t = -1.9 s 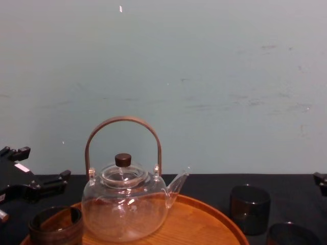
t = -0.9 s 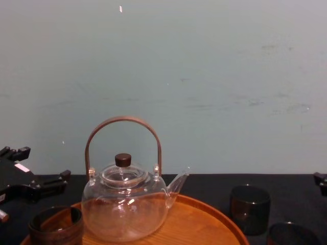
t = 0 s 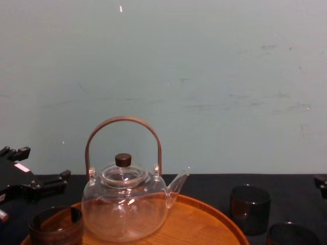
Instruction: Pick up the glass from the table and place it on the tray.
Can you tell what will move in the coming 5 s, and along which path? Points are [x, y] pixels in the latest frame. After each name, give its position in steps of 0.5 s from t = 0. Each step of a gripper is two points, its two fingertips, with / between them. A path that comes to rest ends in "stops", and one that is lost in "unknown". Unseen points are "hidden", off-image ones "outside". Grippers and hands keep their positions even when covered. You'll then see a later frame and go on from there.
right gripper: [316, 180]/[326, 159] [326, 194]/[326, 171] outside outside outside outside [299, 244]/[315, 238] [291, 244]/[310, 236] [283, 244]/[304, 234] [281, 244]/[303, 234] [279, 244]/[302, 234]

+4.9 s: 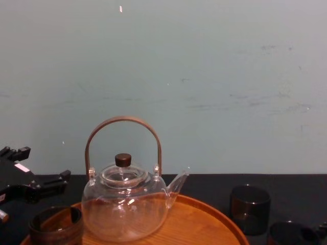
smoky glass cup: [294, 236] [294, 233] [279, 224] [240, 217] [201, 226] [184, 235] [183, 241] [183, 243] stops
right gripper: [279, 244]/[302, 234] [279, 244]/[302, 228] [264, 236]/[289, 210] [224, 229]/[249, 198] [186, 240]/[210, 212] [168, 244]/[193, 231] [167, 244]/[192, 242] [168, 244]/[194, 244] [168, 244]/[195, 244] [169, 244]/[197, 244] [198, 244]/[224, 244]

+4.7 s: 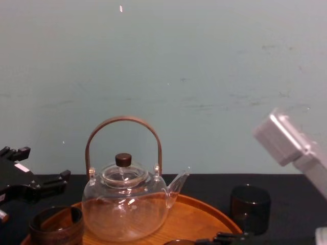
right gripper: [170, 244]/[198, 244] [217, 244]/[242, 244] [287, 233]/[300, 220] [313, 229]/[326, 206] [296, 224]/[321, 204] [276, 215]/[305, 198] [257, 209]/[289, 194] [245, 205]/[278, 189] [237, 202]/[268, 185] [232, 202]/[262, 186] [230, 205]/[259, 189]

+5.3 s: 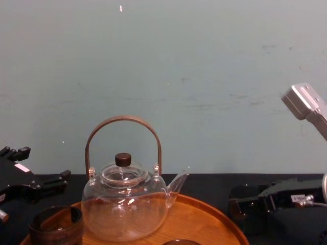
smoky glass cup: [248, 210] [248, 210] [250, 197] [252, 181] [233, 186] [213, 192] [202, 201] [204, 212] [206, 220] [205, 223] [205, 224]
right gripper: [230, 206]/[259, 189] [231, 206]/[259, 190] [234, 193]/[261, 176] [238, 176]/[265, 159] [218, 183]/[245, 164] [198, 189]/[225, 168] [187, 198]/[214, 176] [189, 210]/[215, 188] [191, 217]/[216, 195] [191, 220]/[217, 197] [192, 221]/[219, 196]

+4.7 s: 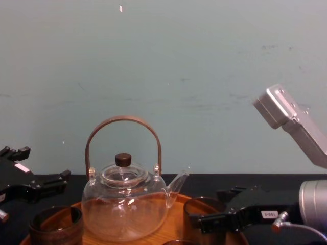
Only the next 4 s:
right gripper: [190, 221]/[218, 196] [193, 221]/[220, 196] [209, 223]/[234, 197] [247, 219]/[271, 193] [278, 205]/[304, 180] [289, 192]/[317, 170] [297, 181]/[326, 162] stops

